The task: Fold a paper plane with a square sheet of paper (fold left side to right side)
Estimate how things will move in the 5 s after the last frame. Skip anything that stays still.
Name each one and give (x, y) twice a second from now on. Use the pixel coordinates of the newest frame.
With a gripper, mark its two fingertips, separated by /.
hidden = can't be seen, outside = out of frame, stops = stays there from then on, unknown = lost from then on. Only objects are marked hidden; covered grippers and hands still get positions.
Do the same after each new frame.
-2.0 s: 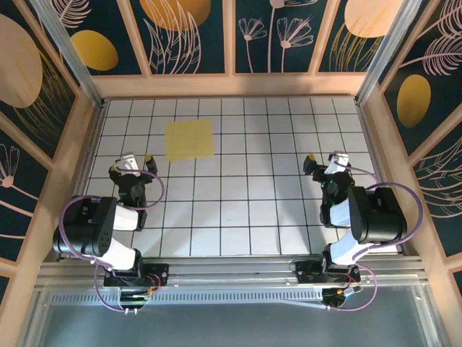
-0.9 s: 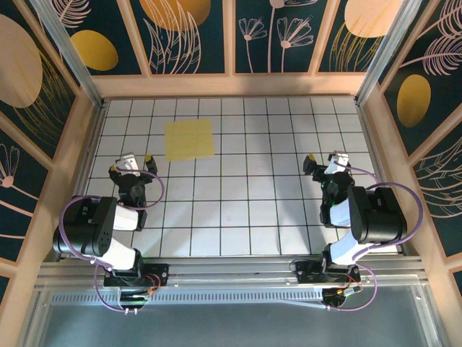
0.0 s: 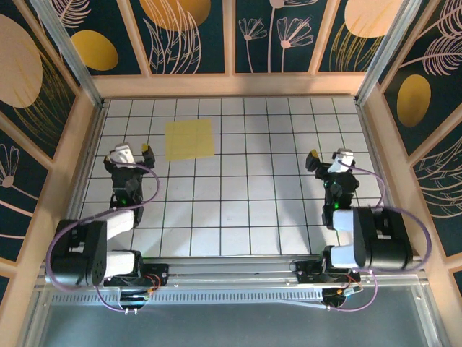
yellow square paper: (189, 140) (189, 140) (189, 140) (189, 140) (202, 155) (219, 175) (229, 188) (230, 189) (230, 189) (232, 187) (234, 185)
robot's left gripper: (116, 152)/(142, 146) (135, 116)/(159, 110) (178, 122)/(198, 116) (188, 136)/(206, 131) (193, 149)/(211, 144) (219, 173)/(237, 167) (228, 185)/(247, 177) (212, 191)/(225, 187) (210, 200)/(216, 198) stops
robot's right gripper: (315, 151)/(340, 155) (313, 141)/(334, 150) (287, 164)/(304, 175) (283, 165)/(301, 176) (284, 164)/(302, 175) (285, 165)/(304, 176) (284, 164)/(304, 175) (251, 165)/(274, 168) (229, 174)/(252, 172) (227, 181)/(249, 177) (229, 188)/(242, 185)

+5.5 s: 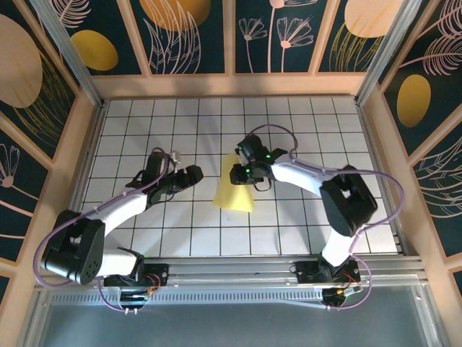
yellow square paper: (235, 182) (234, 174) (232, 167) (231, 166) (233, 179) (231, 194) (232, 196) (235, 195) stops
robot's left gripper: (188, 181)/(202, 174) (200, 157)/(209, 159) (216, 155)/(218, 164) (221, 163)/(221, 163) (222, 175)/(222, 175) (216, 194)/(216, 194) (215, 195)/(216, 194) (215, 190)/(222, 187) (225, 188)/(233, 185) (229, 190)/(230, 189) (230, 190)/(230, 190)
robot's right gripper: (234, 180)/(239, 180) (240, 159)/(243, 158) (232, 165)/(233, 163) (233, 164)/(236, 161) (252, 158)/(265, 158) (251, 177)/(253, 178) (247, 188)/(248, 189) (247, 188)/(248, 188) (245, 188)/(245, 188) (245, 187)/(246, 187) (241, 186)/(249, 189)

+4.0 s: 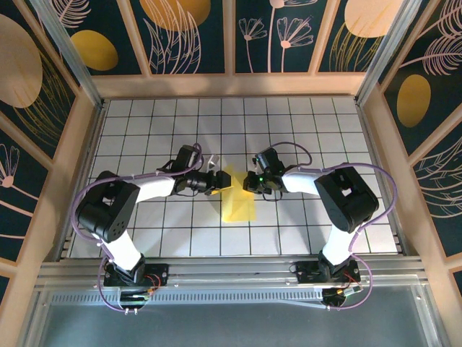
robot's left gripper: (225, 188)/(233, 185) (229, 190)/(230, 189) (229, 190)/(230, 190) (229, 190)/(231, 190) (217, 187)/(227, 184) (222, 195)/(232, 192) stops
robot's right gripper: (245, 188)/(245, 188) (245, 187)/(246, 187) (241, 185)/(249, 189) (237, 191)/(237, 191) (246, 191)/(246, 191) (248, 193)/(248, 193) (248, 192)/(248, 193) (248, 192)/(252, 193) (258, 182)/(266, 184) (263, 184)/(271, 187) (263, 186)/(271, 188)

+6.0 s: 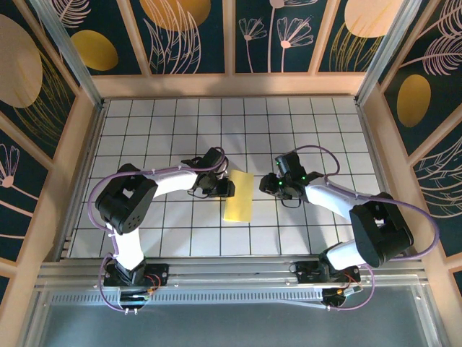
robot's right gripper: (263, 187)/(270, 190) (262, 187)/(270, 190) (262, 187)/(270, 190) (262, 187)/(270, 190) (262, 187)/(270, 190) (262, 188)/(270, 191) (262, 188)/(270, 191) (262, 188)/(270, 190) (262, 188)/(270, 191) (255, 188)/(259, 190) (248, 195)/(248, 195)

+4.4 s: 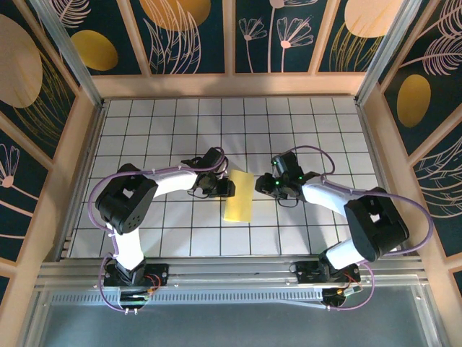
robot's left gripper: (224, 195)/(232, 195) (224, 195)/(232, 195) (223, 194)/(232, 194) (234, 180)/(236, 180) (234, 195)/(235, 195) (232, 196)/(233, 196) (222, 196)/(222, 196) (233, 194)/(233, 194) stops
robot's right gripper: (257, 188)/(263, 190) (247, 194)/(248, 194) (248, 197)/(248, 197) (248, 197)/(248, 197) (248, 197)/(248, 197) (248, 197)/(248, 197) (248, 197)/(248, 197) (248, 197)/(248, 197) (247, 197)/(247, 197) (244, 190)/(244, 190) (234, 185)/(234, 185)

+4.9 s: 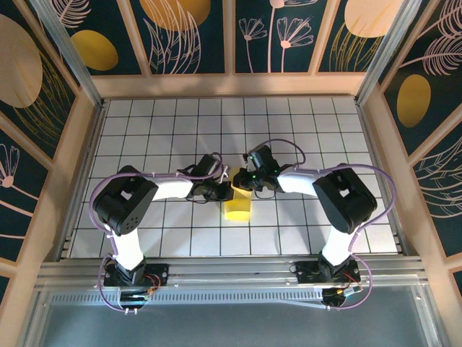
robot's left gripper: (232, 197)/(232, 197) (232, 197)/(233, 197) (229, 204)/(229, 204) (223, 214)/(223, 214) (225, 200)/(225, 200) (229, 207)/(229, 207) (228, 211)/(229, 211) (224, 220)/(224, 220) (229, 202)/(229, 202) (229, 209)/(229, 209) (227, 212)/(227, 212)

